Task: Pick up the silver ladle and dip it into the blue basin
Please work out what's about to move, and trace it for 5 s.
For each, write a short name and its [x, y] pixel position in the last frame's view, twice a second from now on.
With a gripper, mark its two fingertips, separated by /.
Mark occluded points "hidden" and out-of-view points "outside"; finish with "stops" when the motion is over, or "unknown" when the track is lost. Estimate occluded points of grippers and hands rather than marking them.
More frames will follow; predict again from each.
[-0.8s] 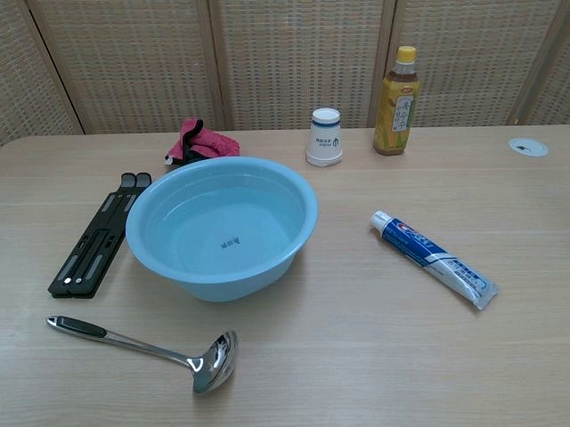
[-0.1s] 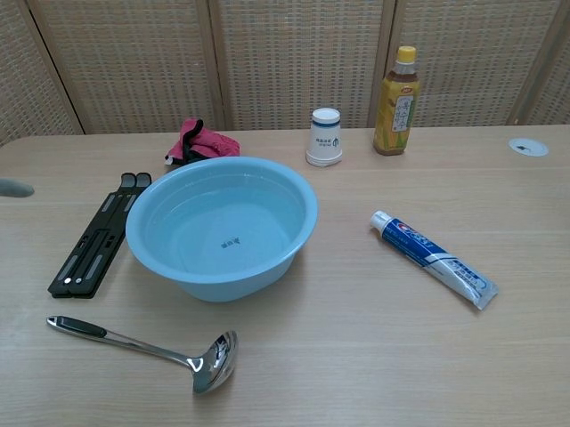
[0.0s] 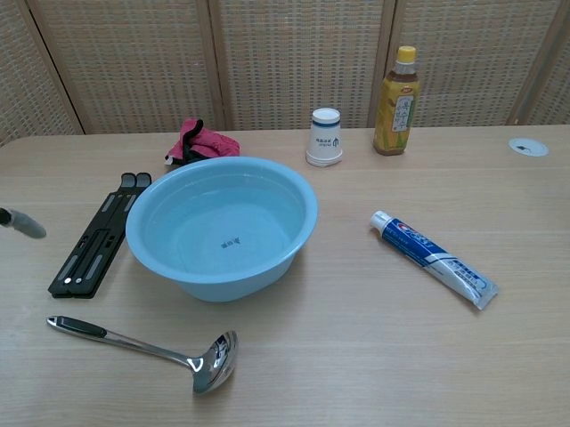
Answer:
silver ladle with black handle: [153, 352] [153, 352] [153, 352] [153, 352] [153, 352] [152, 362] [151, 365] [151, 344] [164, 269] [199, 193] [211, 194]
robot gripper: [44, 236]/[0, 271] [82, 293]/[49, 326] [111, 318]/[87, 341] [120, 328]/[101, 343] [119, 333]/[104, 346] [118, 334]/[106, 344] [112, 327]/[102, 336] [104, 296]/[94, 304] [119, 221]/[109, 228] [154, 152]/[144, 158] [170, 157]/[161, 162]

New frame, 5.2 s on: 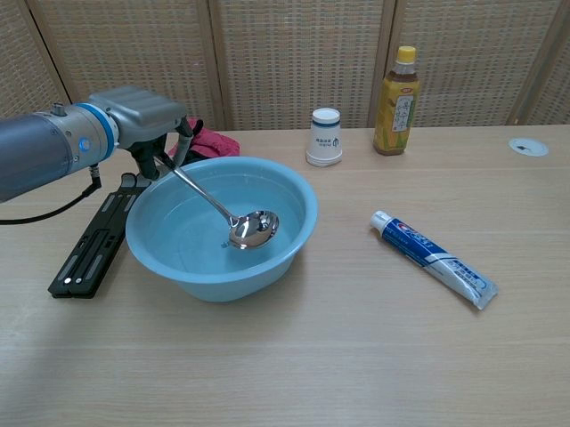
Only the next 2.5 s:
silver ladle with black handle: [214, 201] [224, 213] [224, 222] [224, 210] [215, 171] [216, 153]
robot gripper: [175, 165]/[167, 170] [186, 176]/[177, 181] [189, 182]/[180, 188] [183, 171]/[175, 175] [175, 128]/[166, 133] [171, 109]/[161, 113]

